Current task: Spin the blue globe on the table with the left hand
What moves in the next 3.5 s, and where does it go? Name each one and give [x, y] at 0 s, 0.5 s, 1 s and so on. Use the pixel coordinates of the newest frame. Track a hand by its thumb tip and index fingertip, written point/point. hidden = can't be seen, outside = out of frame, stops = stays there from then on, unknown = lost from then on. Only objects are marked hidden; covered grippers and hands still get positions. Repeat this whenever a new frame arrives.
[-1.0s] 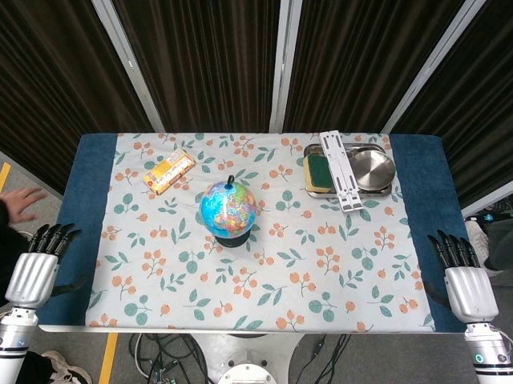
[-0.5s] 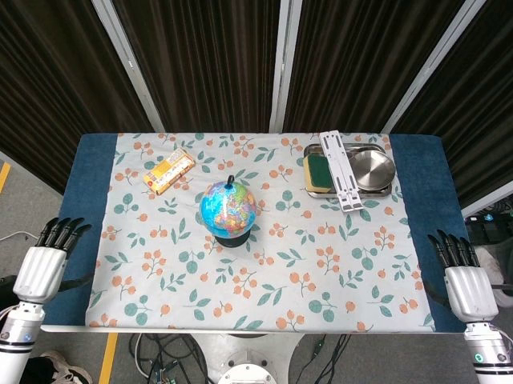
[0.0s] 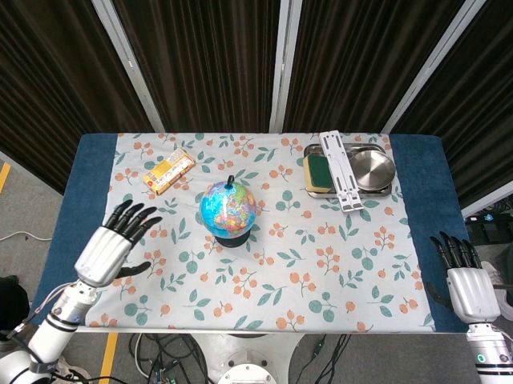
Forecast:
left robot hand: [150, 263]/[162, 218] [193, 266]/[214, 226] [205, 266]/[228, 227] [202, 262]/[224, 222] [183, 252]/[199, 210] [205, 261]/[227, 221] [202, 259]/[223, 220] [144, 254]/[154, 210]

